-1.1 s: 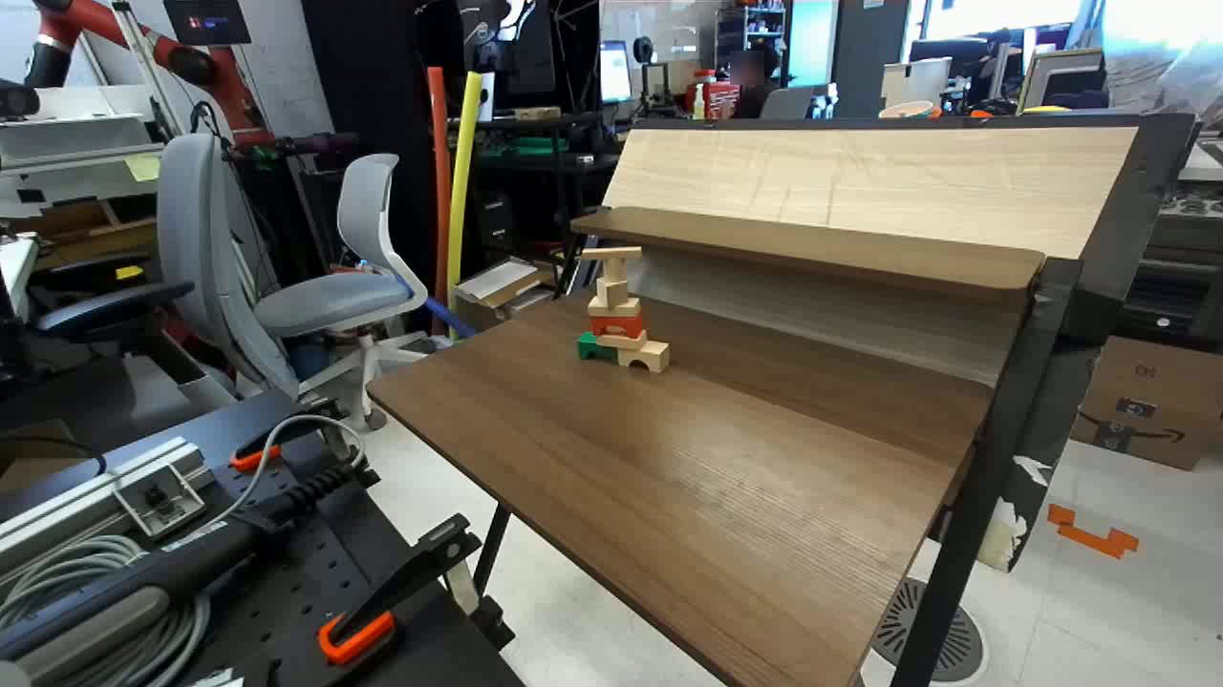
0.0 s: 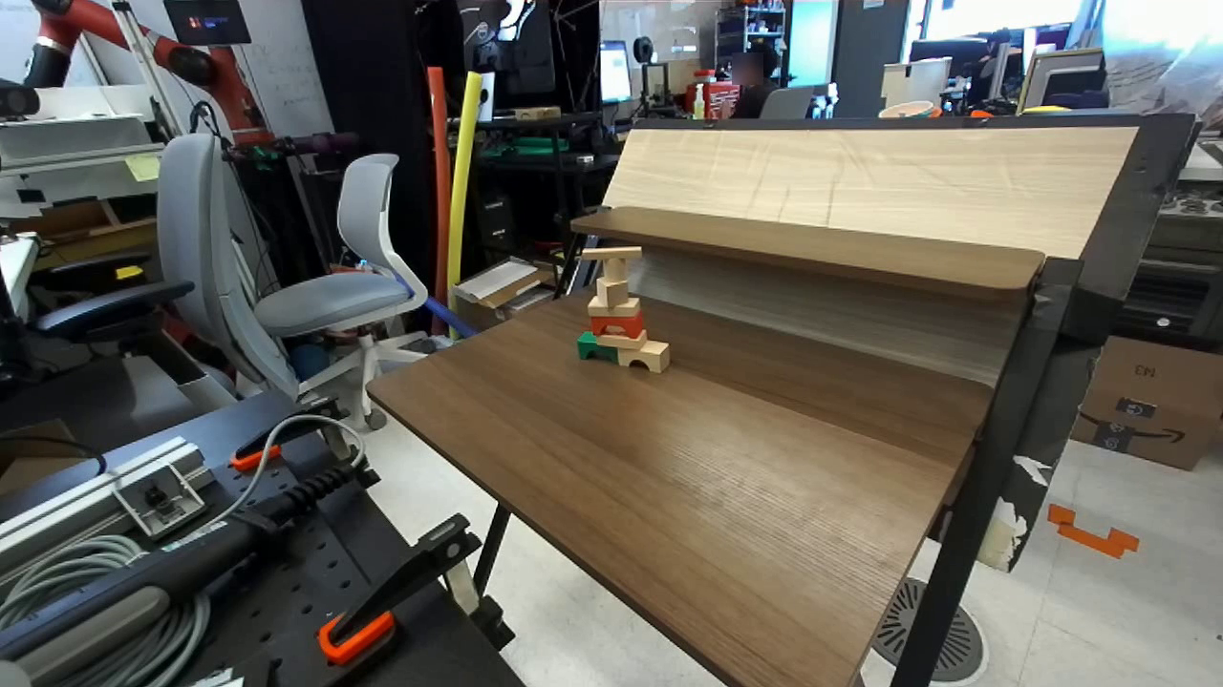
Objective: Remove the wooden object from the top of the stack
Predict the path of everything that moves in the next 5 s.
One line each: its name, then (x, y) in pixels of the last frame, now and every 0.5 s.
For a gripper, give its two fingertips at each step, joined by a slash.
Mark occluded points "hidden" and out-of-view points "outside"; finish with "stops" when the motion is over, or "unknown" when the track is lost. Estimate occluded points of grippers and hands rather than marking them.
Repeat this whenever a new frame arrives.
flat wooden plank: (611, 252) (611, 252) (611, 252) (611, 252) (611, 252) (611, 252) (611, 252) (613, 248) (618, 237) (638, 230) (671, 242)
small wooden block: (613, 269) (613, 269) (613, 269) (613, 269) (613, 269) (613, 269) (613, 269) (616, 264) (621, 253) (641, 245) (675, 258)
gripper: outside (224, 20)/(243, 8) (400, 134)/(430, 108) (518, 185)/(556, 159) (577, 227)/(609, 200) (594, 246)/(620, 220) (613, 271)/(633, 248) (628, 273)/(635, 265) (637, 257)/(642, 249) (658, 247)/(664, 239) (693, 263)/(703, 254)

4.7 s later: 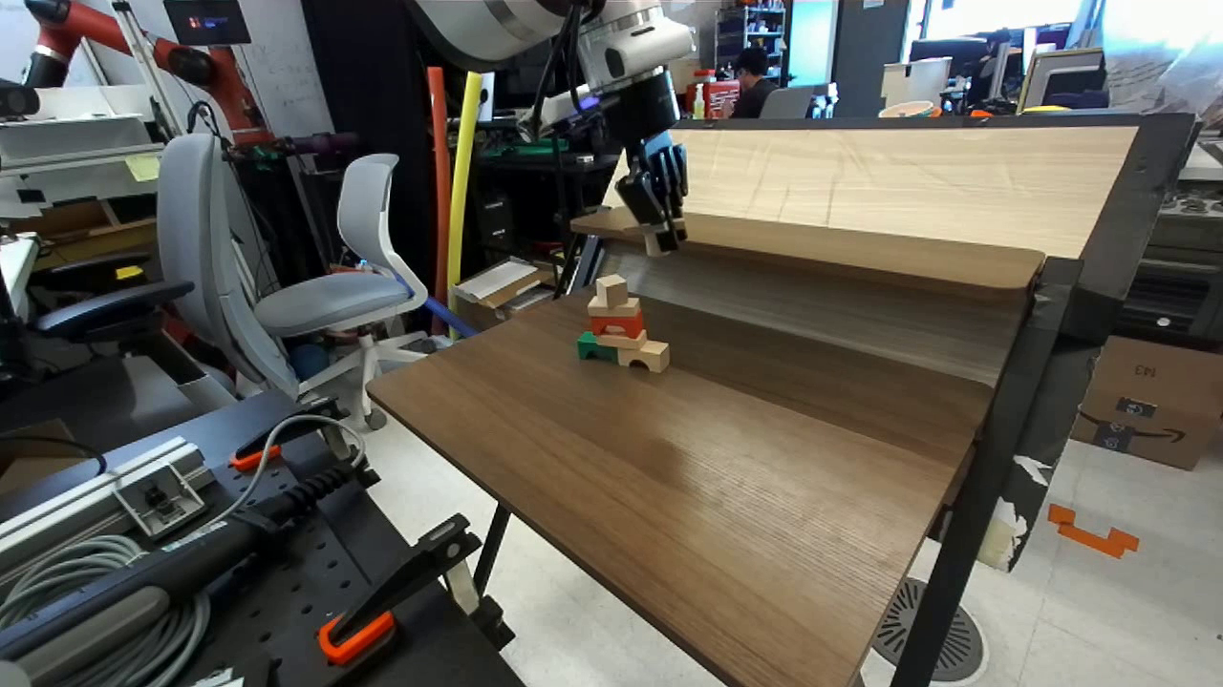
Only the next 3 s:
flat wooden plank: (652, 229) (689, 254) (715, 291) (720, 336) (717, 359) stops
small wooden block: (655, 244) (692, 269) (720, 307) (725, 353) (720, 376) stops
gripper: (672, 249)/(679, 241) (711, 276)/(724, 267) (722, 316)/(741, 309) (728, 371)/(749, 366) (714, 386)/(735, 383) (705, 393)/(740, 388) (699, 333)/(770, 320)

